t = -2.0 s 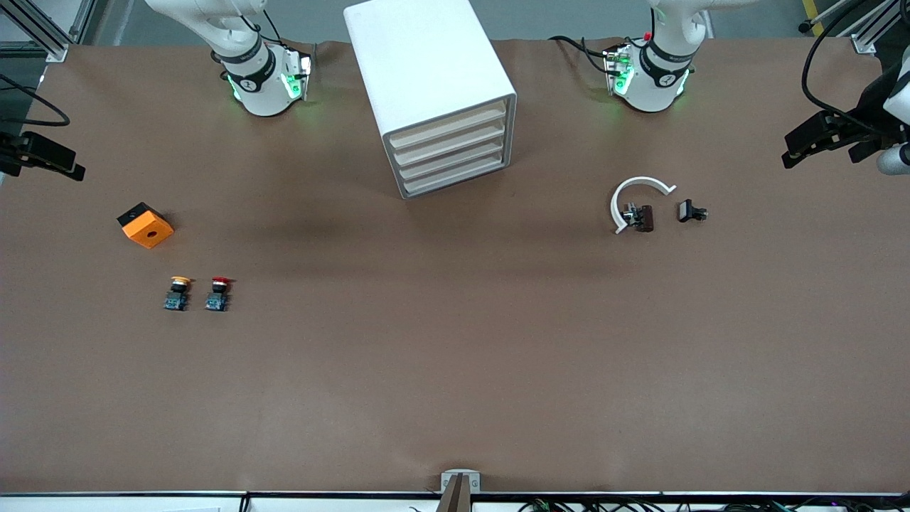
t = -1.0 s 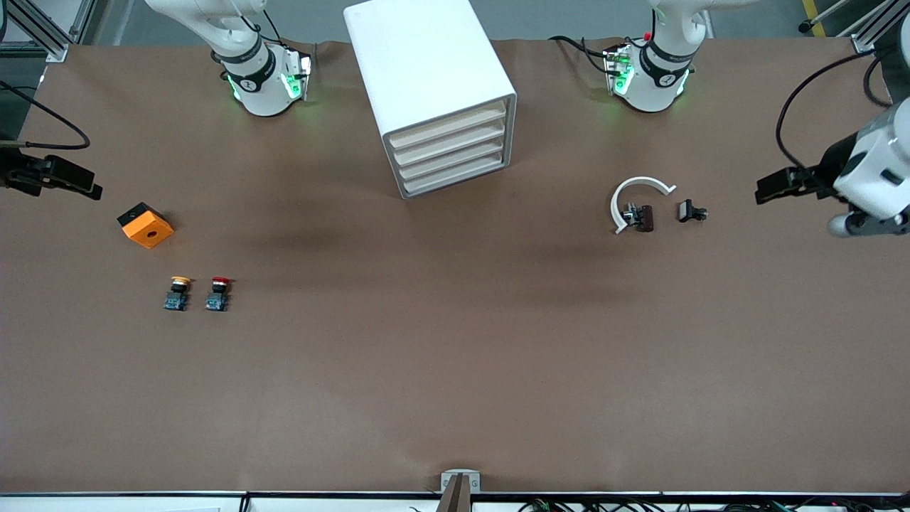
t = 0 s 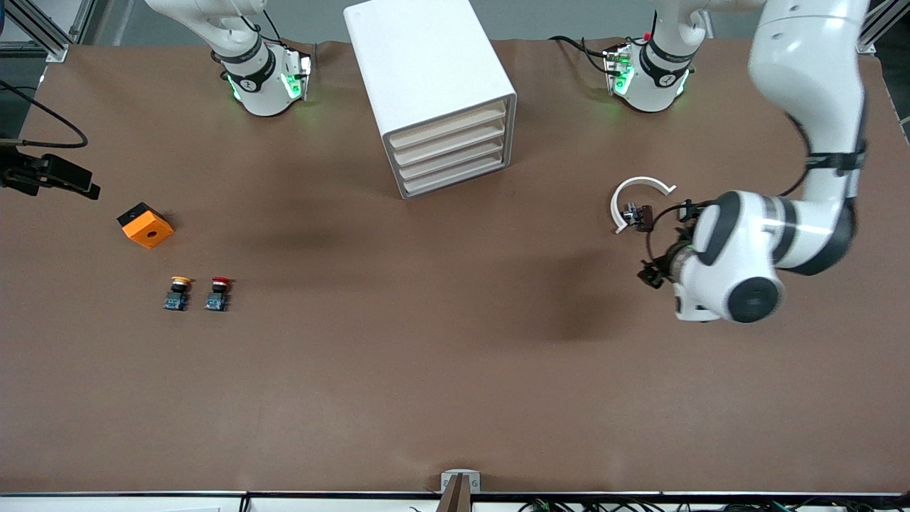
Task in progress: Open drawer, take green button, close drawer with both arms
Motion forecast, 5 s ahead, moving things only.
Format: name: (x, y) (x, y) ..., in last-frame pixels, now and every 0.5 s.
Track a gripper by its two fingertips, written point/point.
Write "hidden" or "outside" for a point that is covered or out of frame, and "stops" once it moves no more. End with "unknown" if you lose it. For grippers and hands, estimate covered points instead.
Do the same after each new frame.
green push button: hidden hidden hidden hidden hidden hidden hidden (453, 169) (461, 189) stops
white drawer: (445, 135) (445, 135) (445, 135) (445, 135) (445, 135) (445, 135) (445, 135) (453, 157) (459, 178) stops
robot's left gripper: (648, 262)/(680, 233) (583, 250)/(597, 215) (535, 224)/(541, 190) (493, 188)/(493, 158) (480, 169)/(478, 148) (472, 155)/(469, 139) (471, 147)/(470, 144) (481, 171)/(481, 168) (489, 193)/(488, 188) (501, 229)/(495, 205) (556, 280)/(544, 249)
robot's right gripper: (39, 190)/(95, 194) (39, 190)/(95, 194) (39, 190)/(95, 194) (39, 190)/(95, 194) (38, 190)/(95, 194) (38, 190)/(95, 194) (38, 190)/(95, 194) (43, 191)/(99, 194) (40, 192)/(97, 194) (110, 176)/(163, 188) (249, 154)/(291, 184)

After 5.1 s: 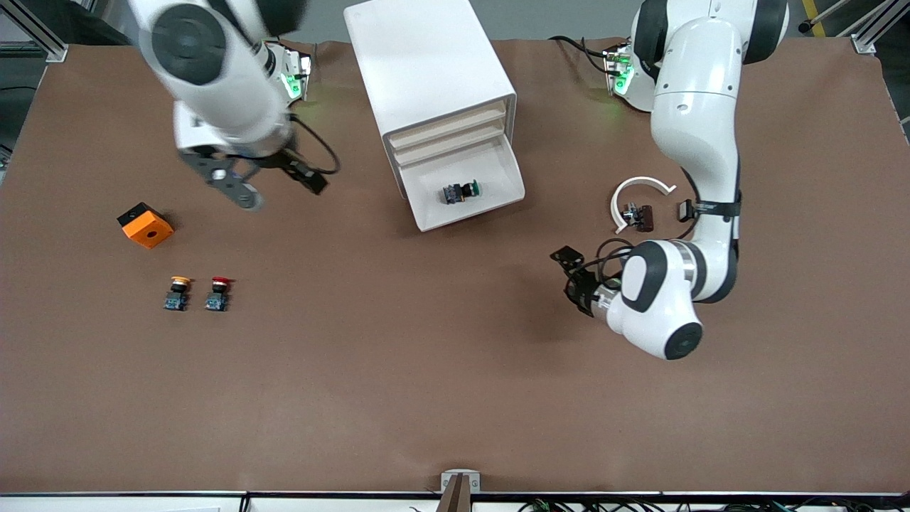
white drawer: (461, 181) (461, 181) (461, 181) (461, 181) (461, 181) (461, 181) (461, 181) (461, 181) (461, 181) (456, 167) (450, 149)
robot's left gripper: (567, 288)/(555, 256) (615, 308)/(607, 268) (627, 299)/(646, 256) (625, 287)/(667, 264) (631, 287)/(675, 275) (607, 278)/(649, 269) (573, 265)/(612, 255) (536, 261)/(572, 249) (513, 247)/(548, 234) (496, 231)/(530, 218) (466, 203)/(500, 191)
robot's right gripper: (276, 155)/(316, 186) (368, 177)/(395, 212) (399, 192)/(423, 226) (427, 189)/(449, 221) (436, 182)/(455, 215) (439, 181)/(457, 213) (447, 188)/(458, 210) (451, 192)/(459, 207) (440, 192)/(447, 208) (352, 205)/(367, 219) (280, 244)/(299, 251)

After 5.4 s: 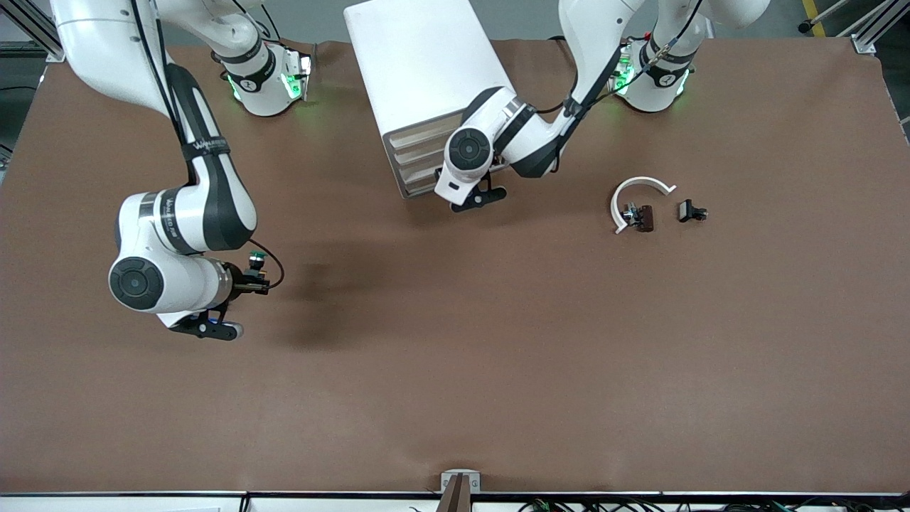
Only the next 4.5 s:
green push button: (255, 269) (259, 283) (265, 286) stops
robot's left gripper: (448, 174)/(482, 164) (447, 172)/(480, 160) (486, 230)/(519, 211) (569, 274)/(602, 248) (671, 303)/(708, 274) (746, 276)/(792, 252) (768, 232)/(824, 218) (783, 171)/(843, 162) (778, 167)/(839, 160) (769, 163)/(830, 158)
robot's right gripper: (243, 281)/(261, 284) (248, 297)/(265, 299) (253, 298)/(270, 299) (255, 303)/(272, 303) (246, 300)/(277, 301) (198, 275)/(239, 280) (143, 232)/(187, 237) (73, 178)/(122, 182) (33, 147)/(87, 150) (25, 140)/(81, 143)

